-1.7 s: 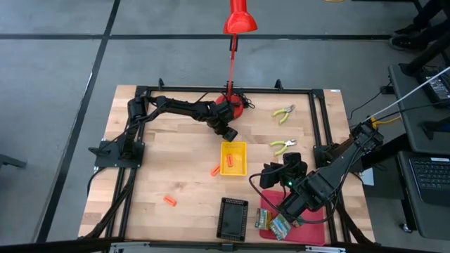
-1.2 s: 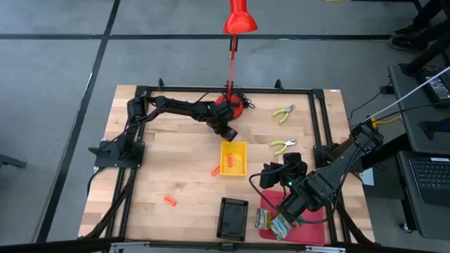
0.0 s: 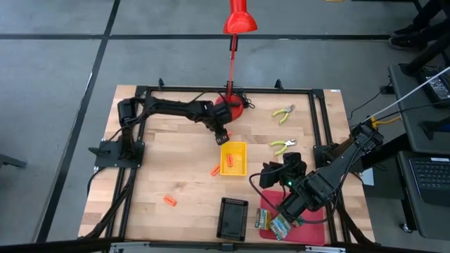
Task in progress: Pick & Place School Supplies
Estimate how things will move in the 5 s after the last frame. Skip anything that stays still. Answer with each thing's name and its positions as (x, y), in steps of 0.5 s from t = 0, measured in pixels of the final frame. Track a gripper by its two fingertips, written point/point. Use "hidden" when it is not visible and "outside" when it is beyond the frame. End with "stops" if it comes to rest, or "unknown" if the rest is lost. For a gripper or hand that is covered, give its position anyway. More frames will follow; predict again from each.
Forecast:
small orange block: (228, 134) (226, 129) (226, 132) (229, 147) (233, 158) (235, 160) (238, 163) stops
robot's left gripper: (223, 129)/(225, 135) (222, 133)/(224, 137) (224, 128)/(224, 129) (227, 150)/(227, 152) (226, 146)/(228, 155) (212, 161)/(214, 167) (213, 167)/(213, 167) (212, 169)/(212, 169) stops

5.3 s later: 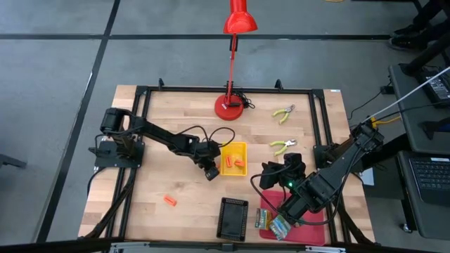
small orange block: hidden (215, 170) (216, 171) (216, 171) (216, 171) hidden hidden (228, 159) (235, 157) (241, 154) (241, 154)
robot's left gripper: (213, 169)/(213, 169) (209, 165)/(209, 165) (209, 163)/(210, 164) (211, 166)/(214, 174) (213, 167)/(217, 175) (213, 167)/(214, 169) (208, 157)/(209, 159) (228, 160)/(229, 162) (225, 158)/(226, 166) (178, 180)/(175, 191) (170, 191)/(165, 201)

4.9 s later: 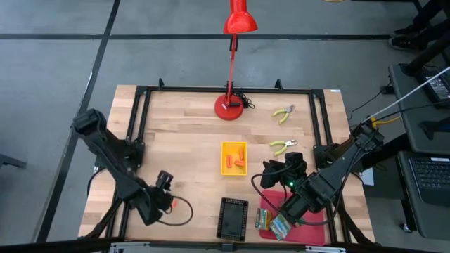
small orange block: (169, 200) hidden hidden hidden (221, 153) (236, 152) stops
robot's left gripper: (170, 189)/(165, 199) (169, 198)/(166, 206) (170, 199)/(168, 204) (175, 196)/(175, 197) (220, 156)/(220, 157) (236, 154)/(237, 155) (239, 141)/(239, 149) (211, 134)/(213, 143) (207, 136)/(210, 144) (206, 140)/(210, 147) (207, 134)/(211, 141)
robot's right gripper: (264, 162)/(270, 160) (262, 163)/(268, 162) (261, 164)/(267, 163) (261, 164)/(267, 163) (263, 163)/(269, 162) (264, 163)/(270, 161) (268, 163)/(274, 162) (276, 150)/(281, 144) (284, 132)/(290, 131) (282, 116)/(288, 118) (281, 117)/(286, 120)

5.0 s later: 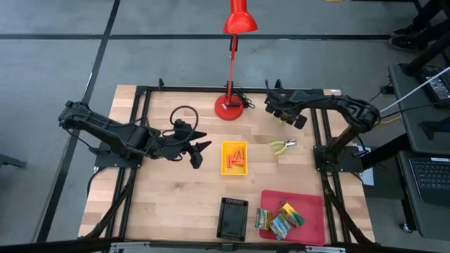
green-handled pliers: (284, 113) hidden hidden (250, 212) (242, 212) (237, 215) (234, 216) (233, 218) (233, 225) (230, 219) (230, 216)
robot's left gripper: (207, 134)/(211, 141) (207, 134)/(211, 141) (204, 135)/(208, 142) (190, 127)/(195, 134) (186, 126)/(190, 133) (182, 131)/(186, 138) (179, 132)/(183, 139) stops
robot's right gripper: (281, 117)/(286, 120) (282, 122)/(285, 123) (275, 126)/(277, 127) (260, 193)/(261, 192) (252, 209)/(252, 207) (239, 196)/(238, 194) (236, 199)/(234, 197) (236, 202)/(234, 200) (234, 209)/(232, 208) (231, 205)/(229, 203) (232, 205)/(228, 202)

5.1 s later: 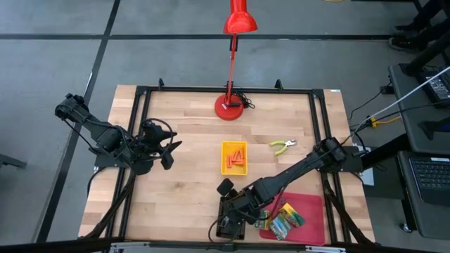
green-handled pliers: (283, 146) (283, 146) (283, 146) (283, 146) (283, 146) (282, 146) (281, 145) hidden (242, 193) (238, 201) (232, 213)
robot's left gripper: (177, 134)/(182, 141) (177, 131)/(182, 138) (176, 129)/(181, 136) (175, 128)/(181, 136) (175, 128)/(180, 136) (175, 125)/(180, 132) stops
robot's right gripper: (230, 205)/(227, 202) (233, 168)/(234, 163) (256, 135)/(260, 136) (262, 145)/(265, 148) (272, 141)/(275, 144) (273, 143)/(276, 146) (269, 143)/(270, 144) (252, 145)/(253, 145) (256, 188)/(255, 187) (251, 190)/(249, 189) (247, 204)/(245, 203)

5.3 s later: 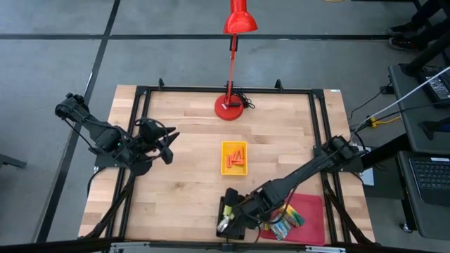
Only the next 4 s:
green-handled pliers: (231, 212) (231, 212) (231, 212) (230, 212) (226, 207) stops
green-handled pliers: (229, 219) (230, 215) (234, 220) (232, 218) (229, 211) stops
robot's right gripper: (240, 208)/(238, 208) (241, 205)/(239, 204) (246, 211)/(244, 210) (244, 210)/(241, 208) (240, 210)/(236, 205) (240, 218)/(236, 214) (229, 201)/(227, 199) (232, 210)/(231, 209) (229, 206)/(228, 205)

